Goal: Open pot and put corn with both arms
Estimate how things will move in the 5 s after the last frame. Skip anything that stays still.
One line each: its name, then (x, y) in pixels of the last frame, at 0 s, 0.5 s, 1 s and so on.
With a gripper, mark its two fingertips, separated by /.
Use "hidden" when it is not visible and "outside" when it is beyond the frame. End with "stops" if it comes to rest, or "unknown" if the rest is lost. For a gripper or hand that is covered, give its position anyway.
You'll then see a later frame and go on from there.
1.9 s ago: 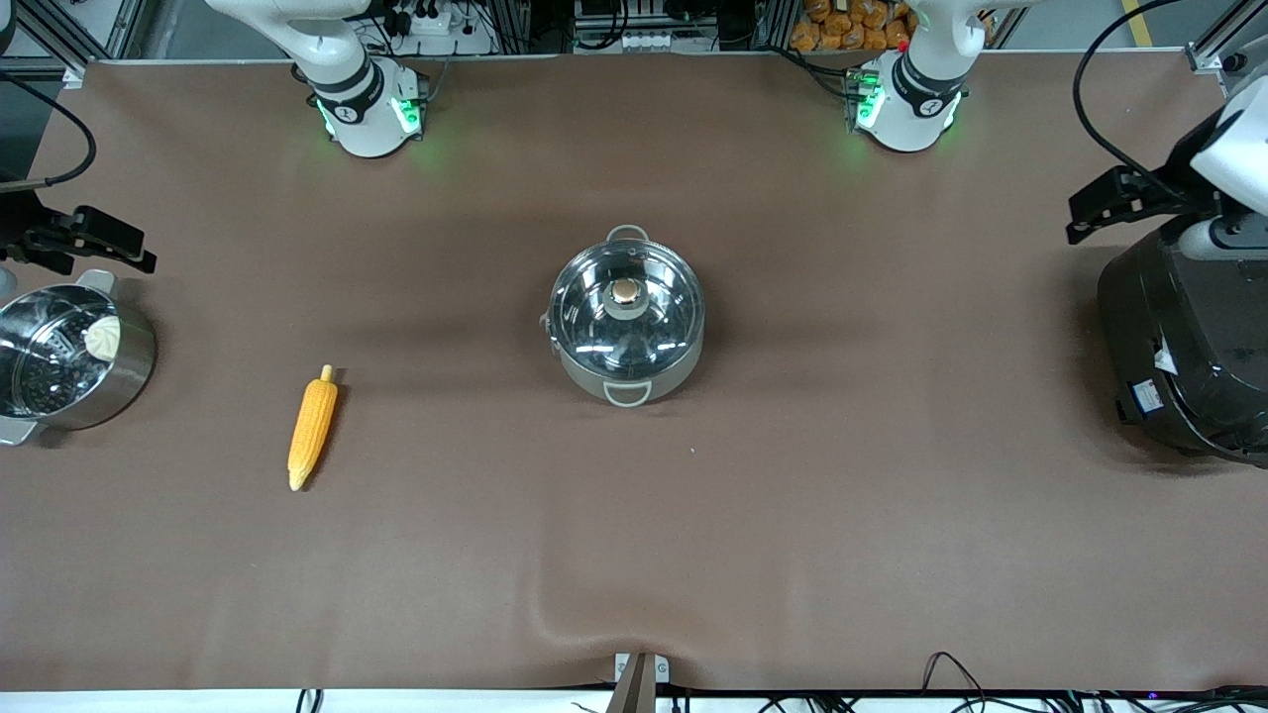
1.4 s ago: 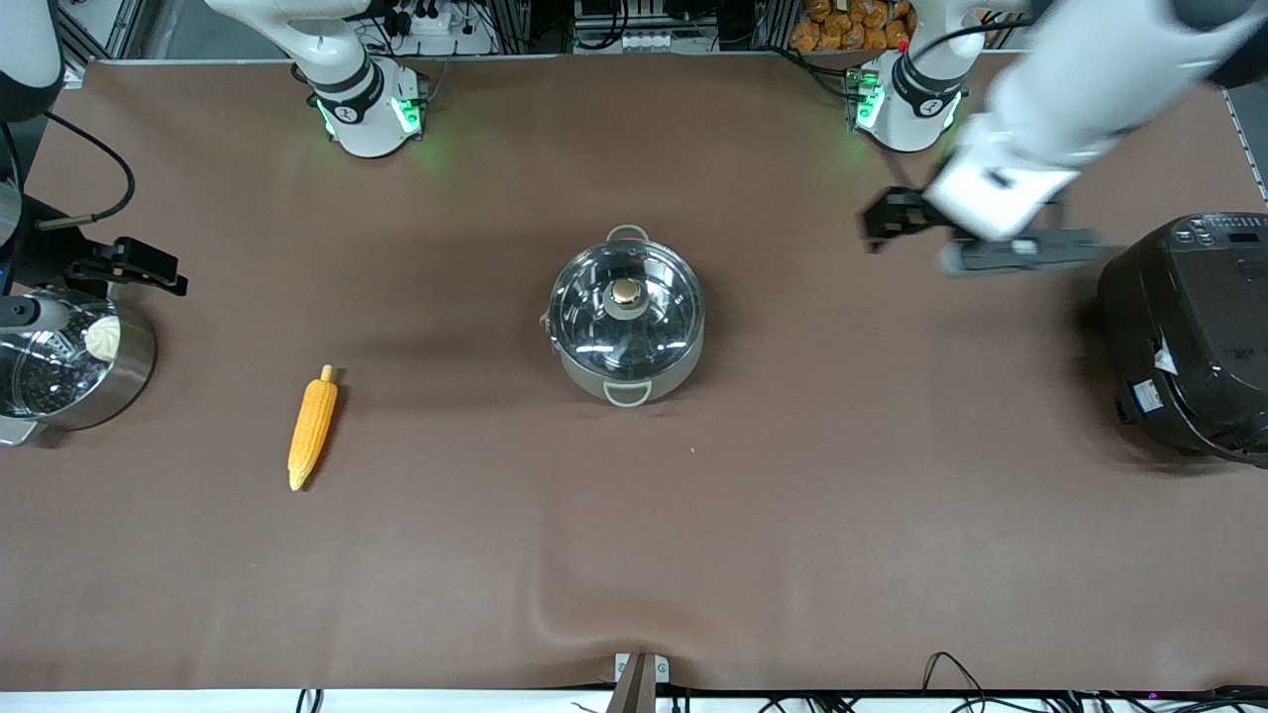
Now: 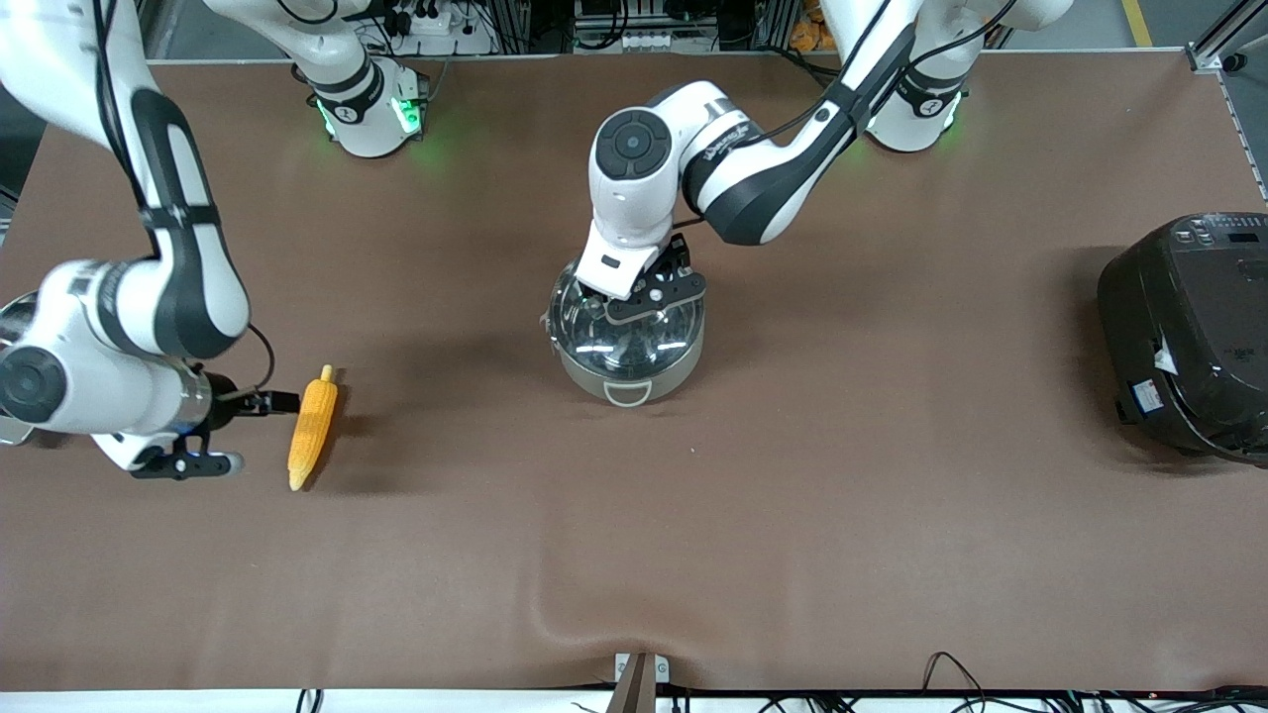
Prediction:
yellow corn cob: (311, 426) (311, 426) (311, 426) (311, 426) (311, 426) (330, 420) (416, 403) (512, 373) (576, 335) (615, 321) (620, 323)
glass pot lid with knob: (626, 307) (626, 307) (626, 307) (627, 308) (633, 309) (741, 319) (849, 351) (881, 372) (887, 367) stops
robot's left gripper: (603, 296)/(659, 277) (601, 297)/(656, 279) (609, 300)/(651, 287) (611, 301)/(640, 291) (616, 305)/(647, 293) (731, 308)/(764, 292) (843, 354)/(871, 334) (880, 376)/(904, 358) (888, 370)/(909, 354) (885, 363)/(906, 347) (886, 359)/(908, 344)
robot's right gripper: (237, 409)/(294, 407) (260, 425)/(312, 424) (282, 426)/(333, 424) (293, 421)/(333, 419) (301, 423)/(324, 420) (321, 420)/(342, 415) (407, 403)/(428, 396) (505, 372)/(525, 361) (560, 332)/(579, 319) (601, 320)/(618, 307) (604, 325)/(623, 311)

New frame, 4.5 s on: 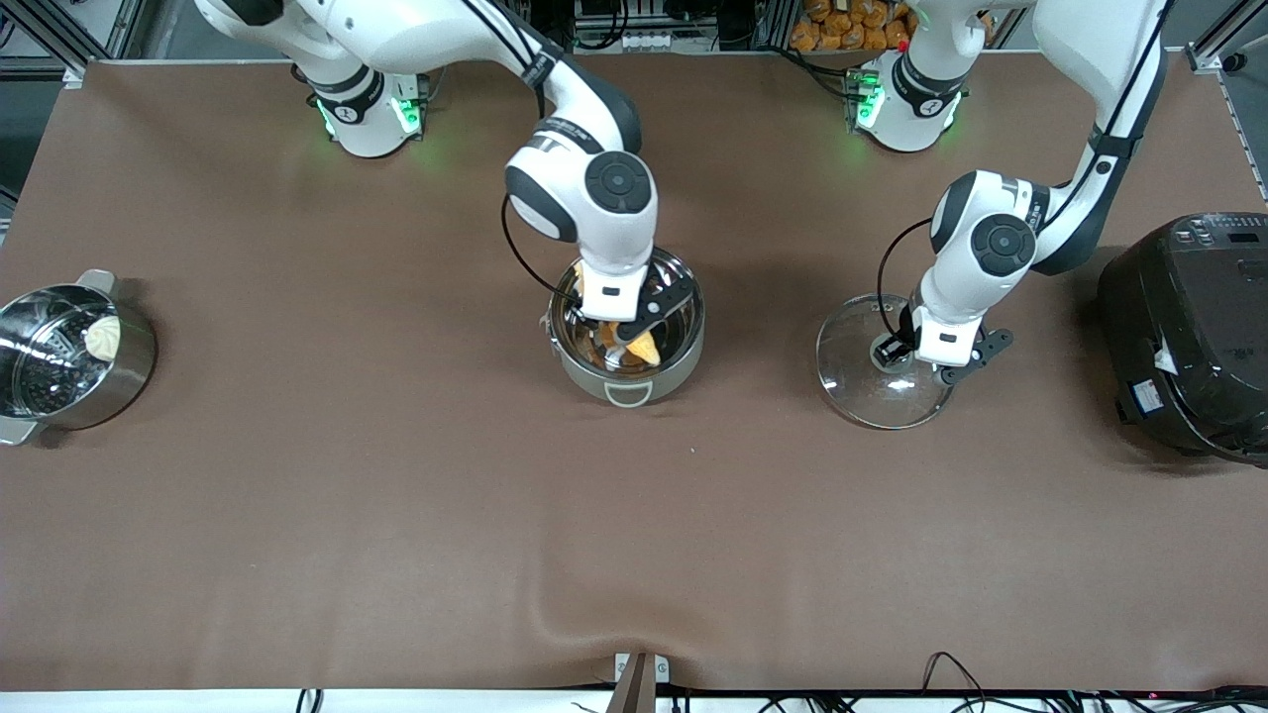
robot's left gripper: (885, 363)/(906, 347) (886, 359)/(908, 344) (886, 360)/(909, 344) (889, 378)/(932, 352) (931, 369)/(992, 346) (973, 334)/(1051, 320) (1000, 285)/(1086, 277) (1046, 248)/(1134, 243) (1053, 244)/(1142, 242) (1054, 257)/(1140, 254) (1063, 258)/(1148, 254)
robot's right gripper: (602, 320)/(619, 308) (604, 325)/(623, 311) (587, 334)/(631, 303) (517, 362)/(573, 338) (337, 403)/(405, 397) (225, 362)/(297, 362) (158, 285)/(236, 291) (119, 267)/(194, 276) (102, 256)/(179, 266) stops

